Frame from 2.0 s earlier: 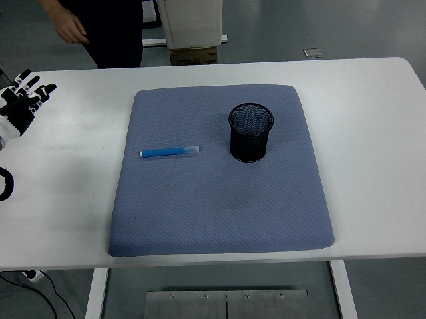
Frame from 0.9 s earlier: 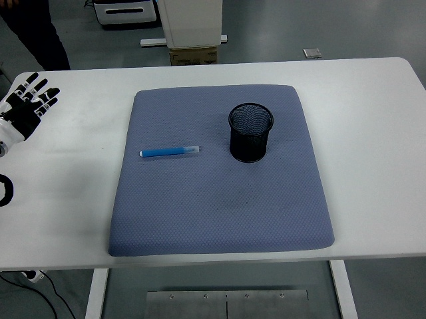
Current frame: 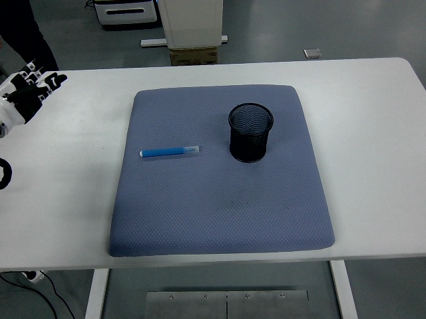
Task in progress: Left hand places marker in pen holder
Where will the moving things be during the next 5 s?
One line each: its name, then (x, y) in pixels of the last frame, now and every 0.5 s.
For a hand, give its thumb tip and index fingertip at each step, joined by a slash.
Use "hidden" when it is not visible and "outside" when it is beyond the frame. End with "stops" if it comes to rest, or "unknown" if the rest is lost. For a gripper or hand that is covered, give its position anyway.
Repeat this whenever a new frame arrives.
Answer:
white and black robot hand: (48, 89)/(67, 77) (89, 88)/(80, 78) (156, 90)/(143, 73) (137, 138)/(148, 95) (148, 151)/(172, 110) (161, 161)/(189, 120) (158, 174)/(190, 136) (159, 178)/(193, 141) (159, 173)/(194, 148) (168, 168)/(190, 155) (172, 165)/(186, 160)

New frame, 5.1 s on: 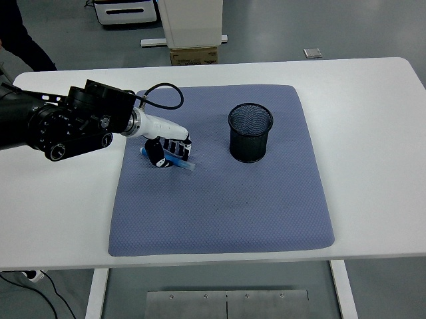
blue marker: (168, 158) (169, 158) (169, 158) (169, 158) (169, 156) (169, 151) (167, 145) (164, 145) (161, 144) (161, 148) (161, 148)
white and black robot hand: (172, 164)/(185, 161) (171, 162)/(183, 162) (172, 161)/(183, 161) (169, 164)/(183, 162) (169, 164)/(181, 162) (170, 158)/(181, 159) (172, 153)/(181, 156) (171, 153)/(180, 155) (168, 151)/(178, 152) (163, 153)/(177, 149) (161, 152)/(173, 149)

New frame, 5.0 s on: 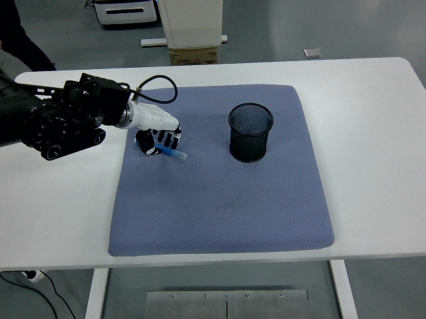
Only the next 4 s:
blue marker: (161, 148) (161, 149) (168, 137) (208, 109) (259, 100) (281, 104) (260, 125) (251, 132) (251, 132)
white and black robot hand: (161, 152)/(173, 149) (159, 153)/(169, 151) (166, 141)/(177, 139) (204, 113)/(217, 108) (253, 106)/(267, 97) (280, 107)/(293, 94) (272, 105)/(281, 80) (236, 73)/(235, 23) (188, 45)/(169, 23)

